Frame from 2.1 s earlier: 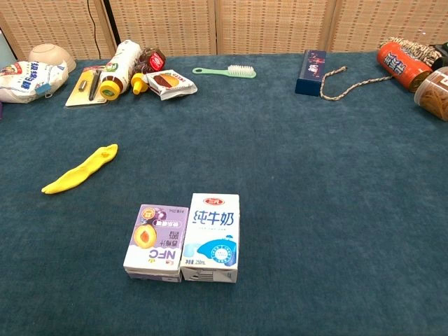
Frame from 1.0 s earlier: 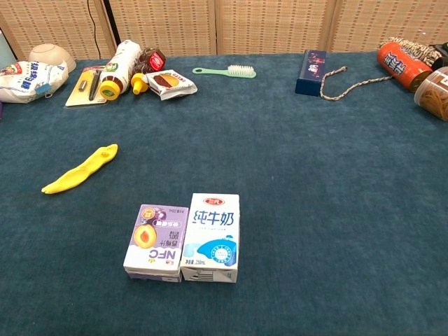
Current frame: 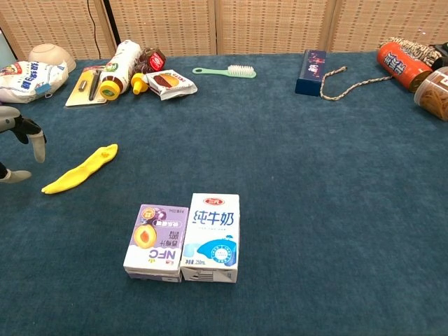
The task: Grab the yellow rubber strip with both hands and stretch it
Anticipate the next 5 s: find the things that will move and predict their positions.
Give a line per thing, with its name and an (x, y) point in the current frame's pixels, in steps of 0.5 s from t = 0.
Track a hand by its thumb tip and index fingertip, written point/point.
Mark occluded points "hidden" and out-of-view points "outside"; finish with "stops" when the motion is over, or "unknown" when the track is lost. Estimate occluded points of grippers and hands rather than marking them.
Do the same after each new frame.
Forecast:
yellow rubber strip: (83, 170) (84, 170) (91, 171) (104, 171) (101, 178) (92, 161) (98, 131) (139, 110) (196, 99) (241, 94) (267, 95)
left robot hand: (30, 174)/(41, 161) (47, 183)/(59, 168) (65, 188)/(77, 173) (82, 191)/(94, 175) (81, 194)/(89, 182) (73, 169)/(78, 161) (78, 133)/(84, 125) (117, 108)/(124, 100) (170, 94)/(179, 85) (214, 88)/(224, 79) (243, 88)/(252, 78)
right robot hand: outside outside outside outside outside outside outside outside (436, 114)/(419, 79) (403, 123)/(383, 89) (370, 125)/(353, 95)

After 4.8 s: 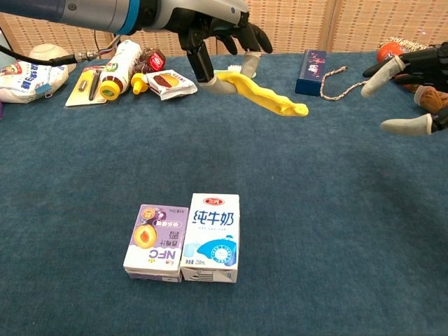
yellow rubber strip: (260, 94) (276, 95) (285, 97) (287, 97) (287, 97) (289, 98) (290, 98) (289, 97) (287, 92) stops
left robot hand: (236, 87)/(245, 78) (252, 89)/(261, 78) (262, 90)/(271, 79) (265, 91)/(273, 80) (265, 91)/(275, 80) (268, 91)/(277, 81) (268, 92)/(277, 81) (265, 91)/(273, 80) (258, 80)/(267, 73) (258, 79)/(266, 72) (255, 79)/(263, 72)
right robot hand: (382, 125)/(363, 94) (353, 125)/(337, 96) (330, 123)/(317, 98) (318, 118)/(308, 100) (313, 117)/(306, 101) (311, 119)/(308, 102) (312, 114)/(309, 99) (314, 113)/(312, 99) (319, 115)/(317, 102) (321, 116)/(317, 103) (322, 118)/(319, 106)

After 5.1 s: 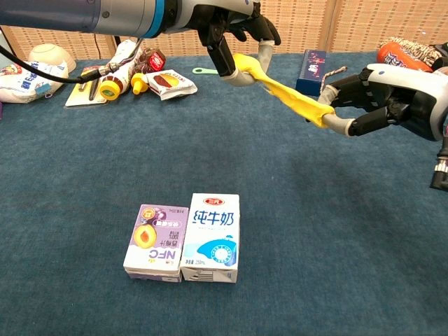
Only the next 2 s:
yellow rubber strip: (284, 92) (282, 84) (279, 73) (273, 64) (266, 62)
left robot hand: (254, 78)/(262, 71) (244, 55)/(251, 48) (228, 22)/(234, 16) (208, 0)/(214, 0) outside
right robot hand: (323, 118)/(319, 106) (329, 122)/(325, 110) (338, 125)/(333, 112) (350, 123)/(343, 112) (356, 126)/(348, 115)

